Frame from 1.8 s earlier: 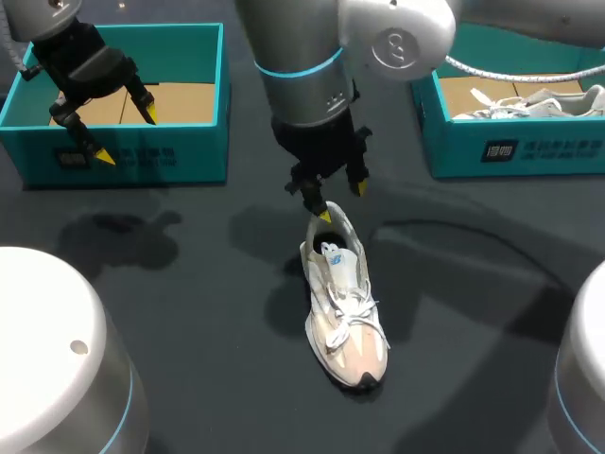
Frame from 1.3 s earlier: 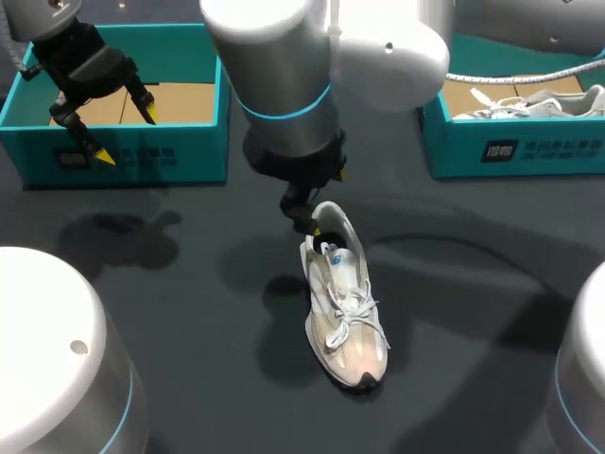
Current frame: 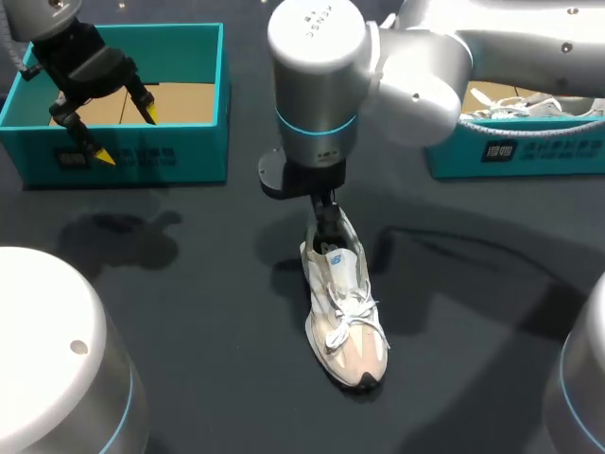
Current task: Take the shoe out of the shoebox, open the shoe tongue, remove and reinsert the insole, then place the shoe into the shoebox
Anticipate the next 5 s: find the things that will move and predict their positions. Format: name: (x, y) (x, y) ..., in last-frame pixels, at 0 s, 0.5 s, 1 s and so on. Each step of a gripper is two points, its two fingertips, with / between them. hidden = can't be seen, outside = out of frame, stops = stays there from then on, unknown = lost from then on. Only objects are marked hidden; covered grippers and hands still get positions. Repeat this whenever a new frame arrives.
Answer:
white and beige sneaker: (345, 298) (345, 298) (345, 298) (345, 298) (338, 294) (341, 278) (351, 252) (394, 209) (411, 182) (469, 135) (521, 99)
robot's right gripper: (325, 235)/(313, 191) (328, 243)/(317, 201) (326, 242)/(317, 209) (323, 237)/(318, 219) (321, 229)/(319, 222) (334, 191)/(332, 183) (337, 182)/(334, 174) (385, 119)/(382, 111) (397, 111)/(395, 103) (452, 55)/(448, 47) (505, 29)/(501, 22)

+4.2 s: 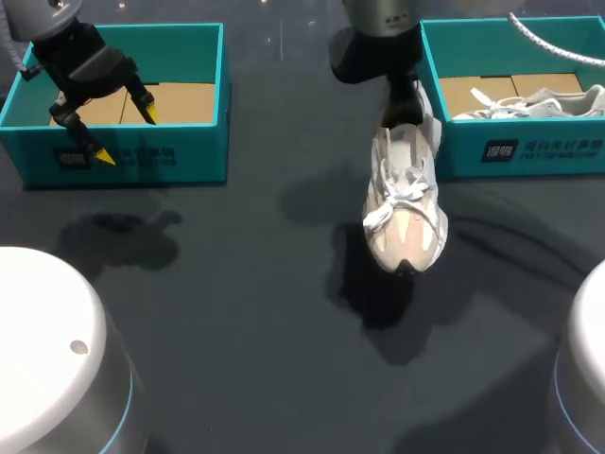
white and beige sneaker: (406, 180) (511, 106) (528, 95) (573, 51) (579, 36) (599, 20) (585, 27) (572, 26) (553, 30) (545, 26) (539, 28)
robot's right gripper: (404, 101)/(401, 93) (490, 35)/(487, 28) (507, 25)/(503, 18) outside outside outside outside outside outside outside outside

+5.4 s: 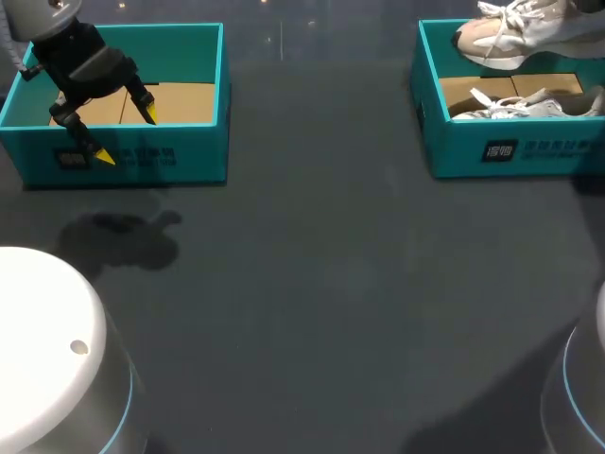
white and beige sneaker: (534, 29) (529, 39) (525, 49) (519, 56) (514, 64) (511, 69) (510, 72) stops
robot's right gripper: outside (603, 34)/outside (596, 38)/(603, 35) (584, 47)/(592, 44) (578, 52)/(585, 49) (571, 57)/(578, 54) (569, 63)/(576, 61) (567, 72)/(573, 70) (567, 74)/(574, 71) (562, 75)/(576, 69) (556, 67)/(588, 56)

